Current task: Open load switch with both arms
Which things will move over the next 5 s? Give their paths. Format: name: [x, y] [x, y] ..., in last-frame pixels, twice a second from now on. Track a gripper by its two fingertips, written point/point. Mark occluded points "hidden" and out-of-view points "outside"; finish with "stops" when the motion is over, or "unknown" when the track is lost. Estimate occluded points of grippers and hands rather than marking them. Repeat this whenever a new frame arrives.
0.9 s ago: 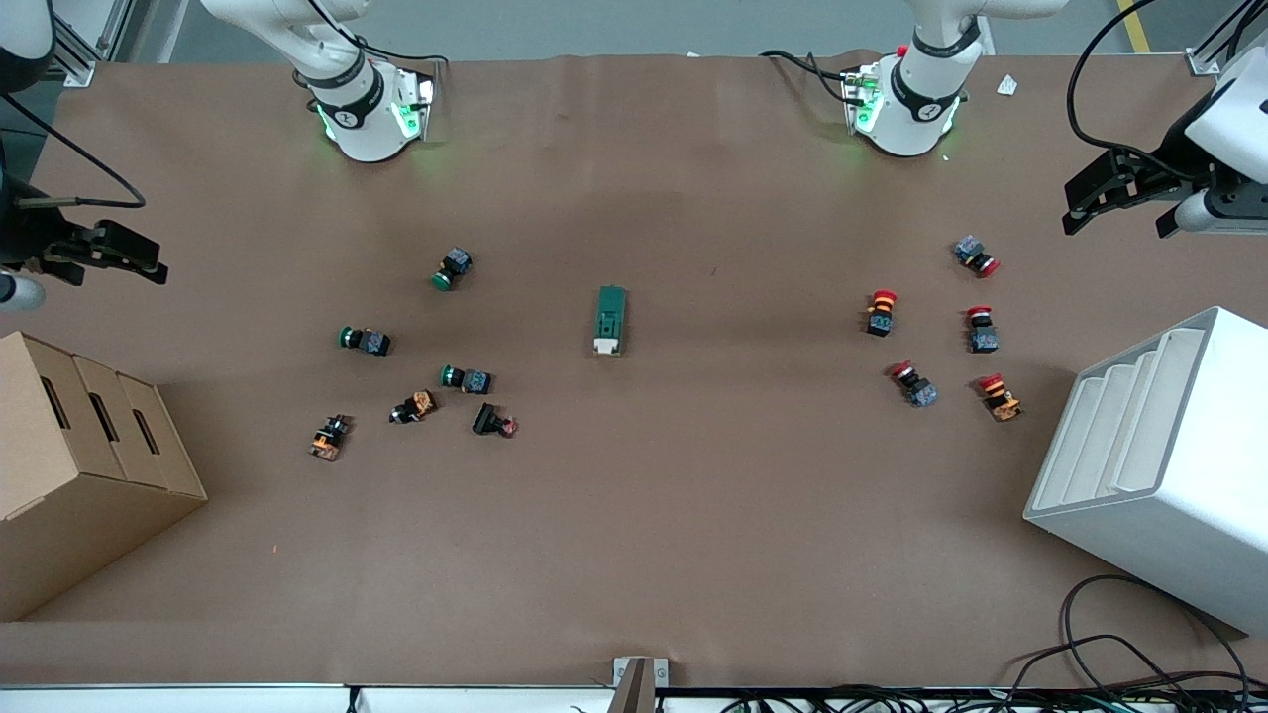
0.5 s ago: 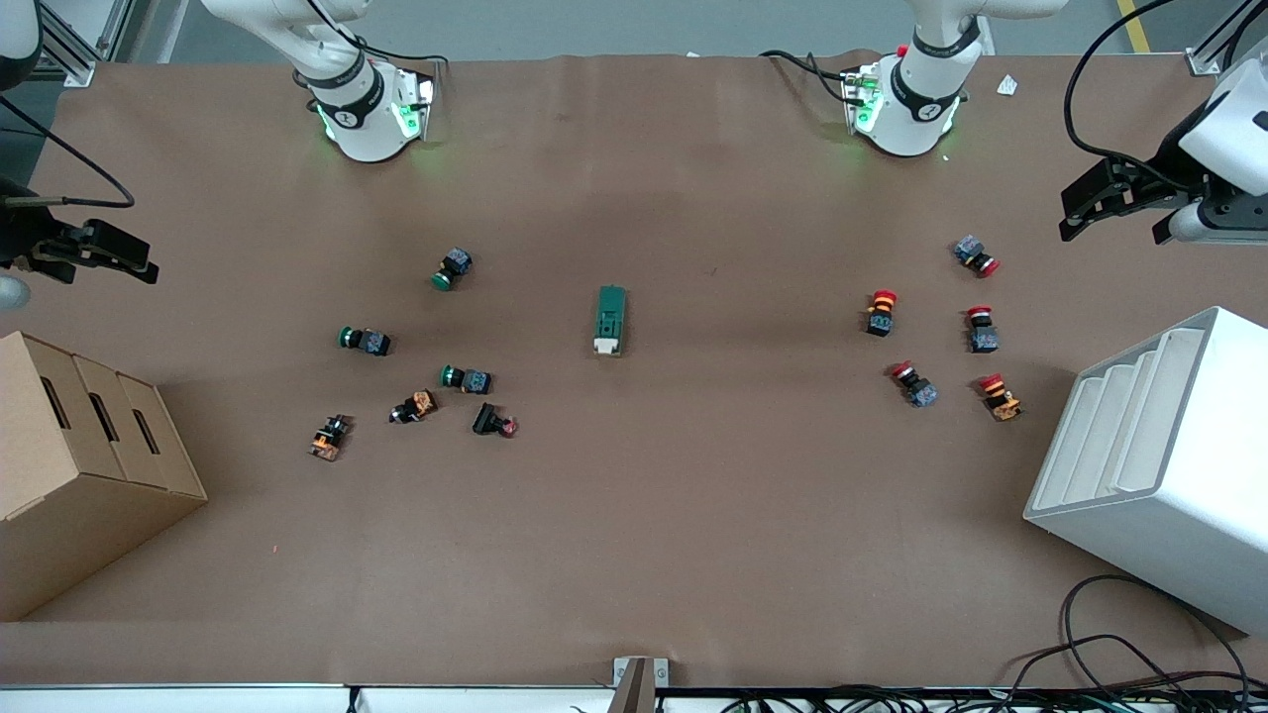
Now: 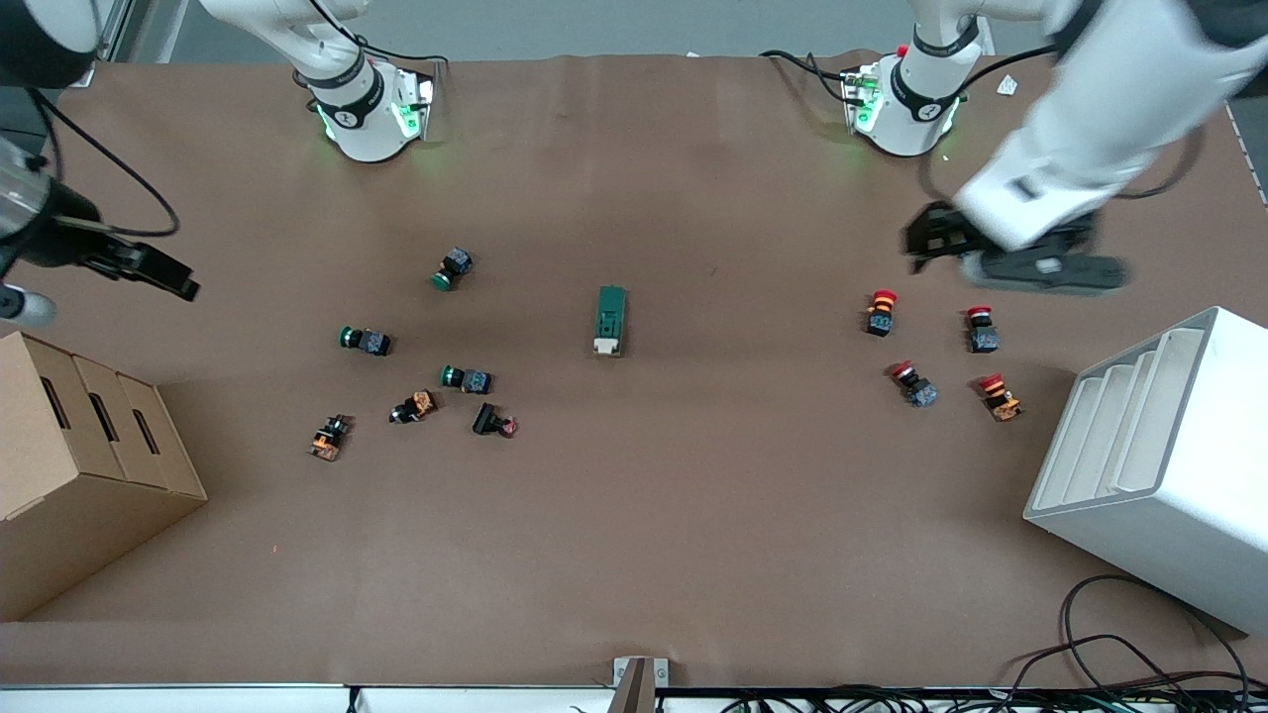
robot's left gripper: [924, 269]/[1001, 278] [713, 269]/[777, 263] [620, 261]/[673, 246] [586, 251]/[633, 240] [584, 252]/[630, 248] [587, 258]/[633, 257] [587, 258]/[633, 257] [585, 259]/[631, 260] [586, 271]/[633, 272] stops
robot's right gripper: [121, 271]/[192, 290] [305, 298]/[351, 346] [459, 323]/[484, 378] [569, 328]/[581, 379] [597, 303]/[611, 352] [589, 292]/[604, 341] [588, 258]/[605, 306] [583, 243]/[602, 289] [522, 279]/[555, 322] [279, 355]/[341, 380] [114, 363]/[185, 367]

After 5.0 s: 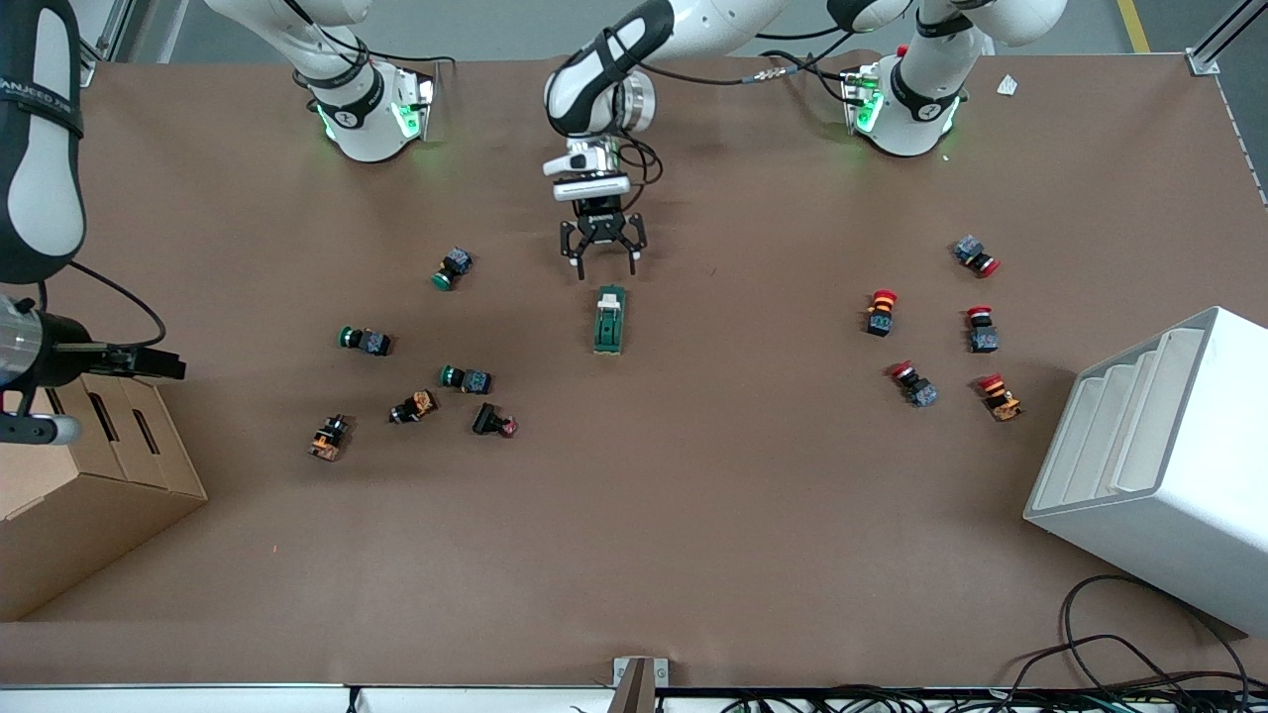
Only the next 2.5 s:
robot's left gripper: [581, 269]/[628, 265] [571, 248]/[622, 235] [650, 275]/[711, 251] [823, 298]/[899, 277] [940, 288]/[1026, 279] [1030, 258]/[1113, 258]
robot's right gripper: [111, 363]/[182, 367] [96, 362]/[169, 366] [107, 356]/[183, 356] [101, 328]/[180, 326] [66, 257]/[149, 254] [43, 219]/[130, 216]

